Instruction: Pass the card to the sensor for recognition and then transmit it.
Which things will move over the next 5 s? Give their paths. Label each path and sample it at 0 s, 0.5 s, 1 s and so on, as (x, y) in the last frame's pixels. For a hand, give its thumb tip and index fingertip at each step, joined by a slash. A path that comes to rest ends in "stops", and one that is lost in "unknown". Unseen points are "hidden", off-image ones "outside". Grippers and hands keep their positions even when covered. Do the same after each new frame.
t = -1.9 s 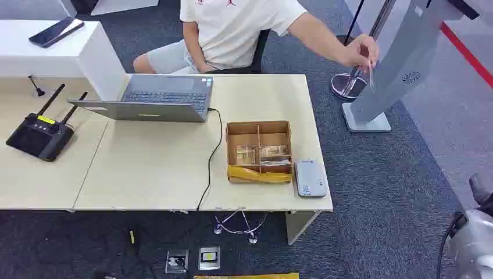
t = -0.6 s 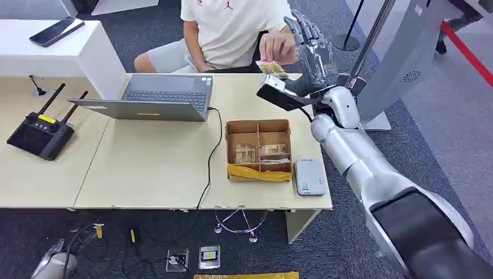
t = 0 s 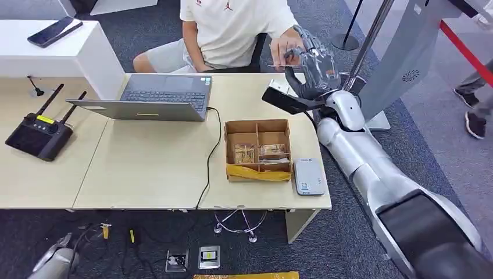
yellow printed card: (283, 66) (287, 74) (292, 79) (324, 96) (345, 113) (344, 135) (335, 156) (325, 163) (314, 170) (308, 175) (308, 175)
right robot hand: (288, 69)/(286, 55) (290, 72)/(287, 66) (294, 76)/(290, 73) (324, 93)/(320, 90) (346, 112)/(343, 108) (345, 134)/(342, 131) (337, 155)/(334, 151) (326, 162)/(323, 158) (314, 170)/(311, 166) (308, 175)/(305, 170) (308, 174)/(305, 170)
left robot hand: (85, 241)/(72, 234) (89, 238)/(78, 229) (90, 237)/(81, 226) outside outside outside outside outside outside outside outside
human hand on the right: (284, 62)/(277, 66) (285, 84)/(285, 90) (281, 104)/(285, 111) (272, 107)/(276, 113) (269, 105)/(272, 112) stops

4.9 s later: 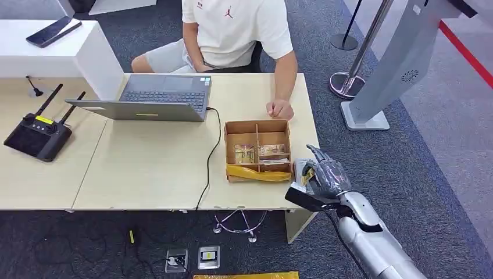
yellow printed card: (307, 176) (310, 170) (312, 107) (297, 84) (267, 100) (248, 110) hidden hidden hidden hidden hidden
right robot hand: (307, 176)/(304, 171) (310, 170)/(307, 166) (312, 107)/(308, 103) (299, 83)/(294, 79) (291, 100)/(291, 74) (305, 114)/(306, 81) (334, 131)/(334, 108) (329, 153)/(330, 129) (311, 161)/(309, 136) (294, 164)/(292, 138) (281, 164)/(278, 132)
human hand on the right: (268, 107)/(271, 115) (268, 107)/(271, 115) (277, 96)/(283, 112) (290, 84)/(293, 88) (266, 97)/(263, 103) (243, 107)/(238, 115) (231, 110)/(228, 118) stops

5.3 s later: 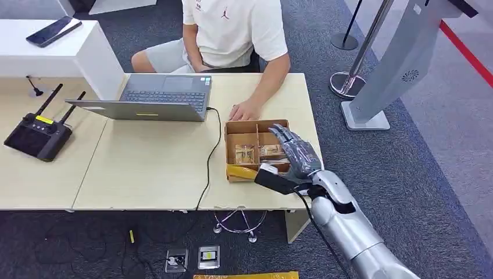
card in clear sleeve: (274, 162) (274, 162) (274, 162) (274, 162) (275, 162) (276, 150) (301, 87) (295, 61) hidden hidden hidden
right robot hand: (273, 163)/(269, 129) (274, 163)/(270, 132) (274, 164)/(271, 134) (273, 164)/(268, 146) (274, 162)/(268, 156) (277, 153)/(273, 149) (303, 89)/(299, 85) (296, 65)/(291, 61) (293, 74)/(290, 53) (310, 97)/(311, 61) (400, 153)/(410, 123)
human hand on the right: (233, 110)/(230, 119) (233, 110)/(230, 119) (233, 110)/(230, 119) (233, 110)/(230, 119) (233, 113)/(232, 121) (233, 113)/(235, 122) (269, 82)/(267, 108) (285, 66)/(291, 75) (287, 76)/(295, 82) (286, 96)/(293, 104) (284, 127)/(290, 136)

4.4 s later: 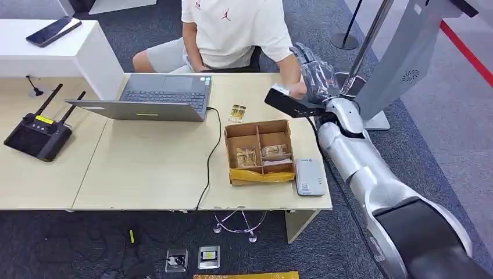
right robot hand: (292, 86)/(291, 49) (382, 142)/(391, 111) (471, 197)/(490, 173) outside outside outside outside outside outside outside outside
human hand on the right: (287, 89)/(293, 97) (284, 121)/(291, 129) (282, 153)/(288, 162) (279, 157)/(282, 168) (259, 123)/(260, 139) (249, 123)/(252, 131) (245, 114)/(249, 122) (234, 95)/(239, 101) (219, 76)/(220, 80) (204, 58)/(202, 59) (198, 54)/(194, 58)
human hand on the left: (211, 68)/(204, 73) (211, 68)/(204, 73) (211, 68)/(204, 73) (209, 68)/(202, 74) (208, 69)/(202, 74) (208, 69)/(202, 74) (209, 69)/(202, 74) (209, 68)/(202, 74) (207, 68)/(199, 73) (206, 67)/(197, 72) (197, 65)/(192, 71)

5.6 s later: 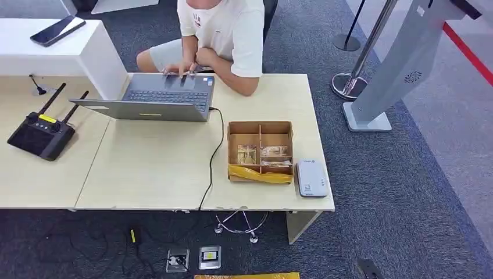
left robot hand: outside outside outside outside outside outside outside (153, 255)/(145, 244) (151, 234)/(142, 223) (149, 222)/(141, 212) (126, 228)/(119, 215)
human hand on the left: (192, 70)/(181, 76) (187, 71)/(175, 82) (178, 67)/(159, 67) (178, 66)/(169, 71) (176, 66)/(168, 72) (174, 65)/(166, 71) (177, 61)/(170, 66) (178, 60)/(171, 65) (179, 59)/(172, 64) (176, 57)/(169, 62) (174, 61)/(166, 67)

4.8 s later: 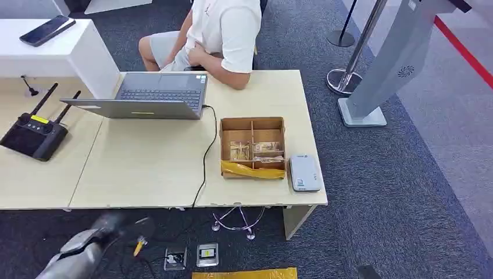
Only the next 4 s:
left robot hand: (126, 228)/(119, 215) outside outside outside outside outside (146, 260)/(132, 254) (147, 251)/(134, 245) (111, 258)/(97, 251)

